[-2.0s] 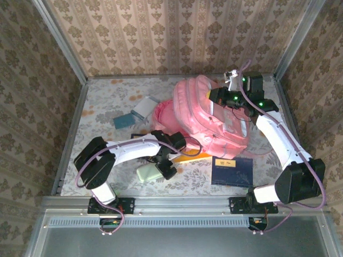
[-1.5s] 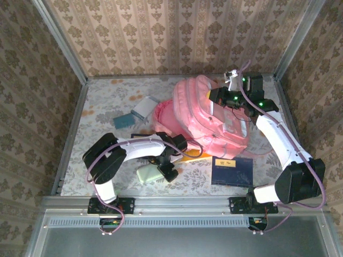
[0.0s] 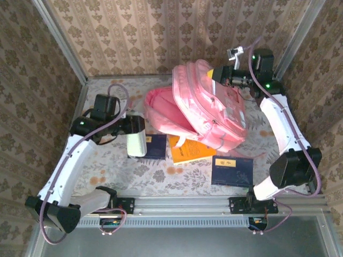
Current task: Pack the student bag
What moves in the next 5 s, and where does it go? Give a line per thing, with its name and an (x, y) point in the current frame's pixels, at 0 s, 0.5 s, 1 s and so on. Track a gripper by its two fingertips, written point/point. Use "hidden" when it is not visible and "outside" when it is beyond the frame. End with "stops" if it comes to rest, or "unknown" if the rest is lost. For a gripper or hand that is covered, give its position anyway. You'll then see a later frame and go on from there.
pink backpack: (198, 108) (189, 109) (189, 111) (192, 110) (192, 108) (193, 108) (198, 99) (203, 90) (213, 94) (214, 103) (215, 103)
mint green pencil case: (136, 135) (139, 118) hidden hidden hidden hidden hidden hidden hidden hidden hidden
robot's left gripper: (132, 126)/(144, 125) (130, 108)/(140, 104) (155, 105)/(162, 97) (182, 107)/(188, 99) (203, 112)/(212, 99) (190, 109)/(200, 97) (170, 104)/(182, 95) (143, 108)/(158, 102) (127, 120)/(143, 112) (115, 125)/(131, 114) (114, 113)/(128, 102)
robot's right gripper: (207, 75)/(207, 75) (202, 84)/(202, 84) (201, 82)/(201, 82) (199, 82)/(199, 82) (200, 80)/(200, 79) (201, 78)/(201, 78) (206, 76)/(206, 76) (232, 63)/(232, 63) (213, 72)/(214, 72) (213, 77)/(223, 78) (185, 121)/(194, 120)

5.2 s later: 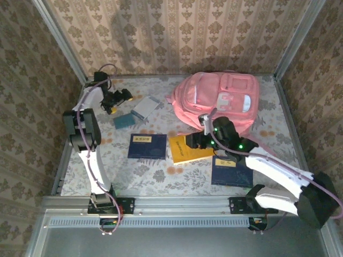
small teal wallet: (124, 121) (127, 127) (131, 138) (133, 142) (133, 142) (120, 144) (117, 144) (116, 145) (117, 146) (117, 146) (137, 134)
navy blue book with yellow label: (147, 146) (148, 147) (151, 151) stops
robot's left gripper: (117, 110)/(130, 100) (121, 122)/(133, 110) (124, 136)/(136, 124) (124, 149)/(138, 137) (121, 145)/(135, 138) (107, 148)/(120, 140) (100, 145)/(117, 134) (108, 150)/(125, 142) (110, 152)/(125, 145) (112, 151)/(125, 144) (126, 133)/(140, 129)
robot's right gripper: (185, 138)/(192, 136) (191, 144)/(199, 141) (192, 147)/(200, 144) (190, 150)/(197, 147) (189, 150)/(196, 147) (189, 150)/(196, 147) (189, 150)/(196, 147) (188, 151)/(195, 148) (188, 150)/(196, 147) (188, 150)/(195, 147) (178, 147)/(185, 145)

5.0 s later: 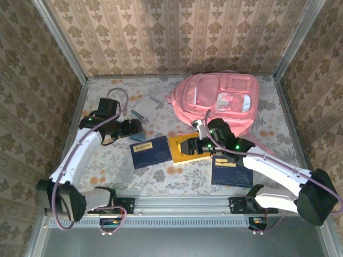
small teal wallet: (137, 134) (151, 142) (156, 145) (156, 145) (157, 144) (159, 142) (159, 139) (158, 135) (158, 131) (156, 127) (150, 123)
robot's left gripper: (125, 134)/(139, 129) (134, 132)/(149, 131) (142, 143)/(153, 138) (149, 143)/(158, 137) (152, 142)/(157, 137) (154, 138)/(155, 137) (154, 135)/(154, 134) (151, 132)/(152, 131) (152, 134)/(155, 127) (156, 131)/(158, 129) (142, 121)/(143, 120)
robot's right gripper: (179, 147)/(185, 145) (174, 137)/(182, 136) (167, 148)/(173, 151) (160, 146)/(165, 148) (162, 147)/(164, 147) (161, 143)/(166, 146) (160, 139)/(166, 144) (160, 135)/(161, 136) (161, 132)/(161, 132) (161, 130)/(161, 130) (171, 112)/(178, 116)

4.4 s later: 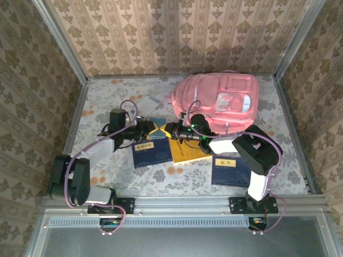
pink backpack: (215, 103) (215, 103) (215, 103) (215, 103) (215, 104) (214, 104) (210, 104) (206, 103) (202, 103) (203, 102) (204, 100)
small teal wallet: (157, 128) (151, 123) (145, 119) (141, 116) (141, 116) (141, 117) hidden hidden hidden hidden hidden
robot's left gripper: (156, 132)/(158, 129) (147, 126)/(148, 125) (139, 116)/(140, 115) (141, 119)/(142, 118) (141, 119)/(142, 118) (141, 119)/(142, 118) (142, 119)/(143, 119) (161, 112)/(162, 111) (190, 99)/(190, 98) (217, 114)/(220, 111) (204, 113)/(214, 105)
robot's right gripper: (161, 130)/(161, 130) (165, 121)/(171, 126) (184, 90)/(192, 93) (191, 89)/(199, 91) (190, 92)/(195, 94) (191, 90)/(191, 90) (197, 81)/(198, 81) (203, 79)/(203, 79) (204, 76)/(204, 77) (205, 76)/(205, 76) (212, 71)/(212, 72)

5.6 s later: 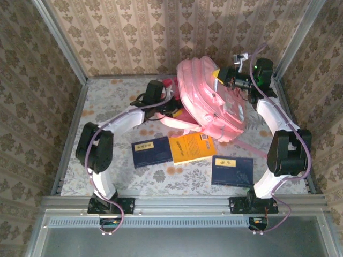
pink backpack: (205, 100) (208, 100) (210, 100) (212, 100) (227, 106) (230, 107) stops
light grey notebook: hidden hidden hidden (145, 108) (145, 108) (145, 110) (145, 114) (144, 119) stops
navy blue book with yellow label: (152, 152) (149, 154) (146, 157) (143, 159) stops
yellow book: (192, 147) (189, 148) (186, 149) (183, 150) stops
robot's left gripper: (182, 112)/(193, 104) (157, 111)/(169, 102) (166, 106)/(175, 98) (154, 97)/(164, 88) (139, 108)/(152, 96) (146, 114)/(159, 104) (143, 125)/(157, 116) (130, 127)/(145, 118) (128, 134)/(139, 122) (130, 133)/(140, 121) (133, 130)/(142, 118)
robot's right gripper: (213, 74)/(213, 74) (211, 72)/(211, 72) (198, 81)/(198, 81) (215, 81)/(215, 81) (215, 86)/(227, 85) (201, 95)/(211, 94) (188, 100)/(197, 99) (162, 111)/(169, 110) (154, 114)/(162, 114) (154, 119)/(159, 120) (154, 122)/(157, 122)

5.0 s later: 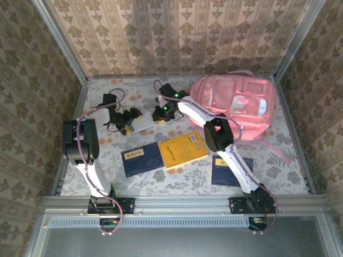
pink backpack: (230, 107) (230, 107) (230, 107) (230, 107) (230, 107) (229, 107) (229, 107) (226, 108) (221, 106) (216, 103) (212, 102)
light grey notebook: (143, 122) (144, 117) (144, 117) (146, 109) (149, 108) (151, 108) (151, 108) (151, 108) (152, 107) (165, 103) (180, 101)
robot's left gripper: (133, 130)/(142, 118) (138, 118)/(142, 113) (140, 117)/(141, 116) (139, 111)/(140, 109) (144, 108)/(145, 107) (145, 110)/(146, 108) (145, 109)/(146, 108) (145, 110)/(146, 108) (145, 110)/(146, 109) (158, 98)/(159, 97) (186, 101)/(187, 100)
robot's right gripper: (154, 122)/(157, 122) (154, 121)/(157, 122) (156, 122)/(158, 122) (167, 106)/(175, 108) (206, 83)/(215, 86) (204, 91)/(211, 93) (205, 93)/(208, 94) (204, 96)/(205, 96) (213, 84)/(213, 84) (214, 78)/(214, 78) (214, 75)/(214, 75)

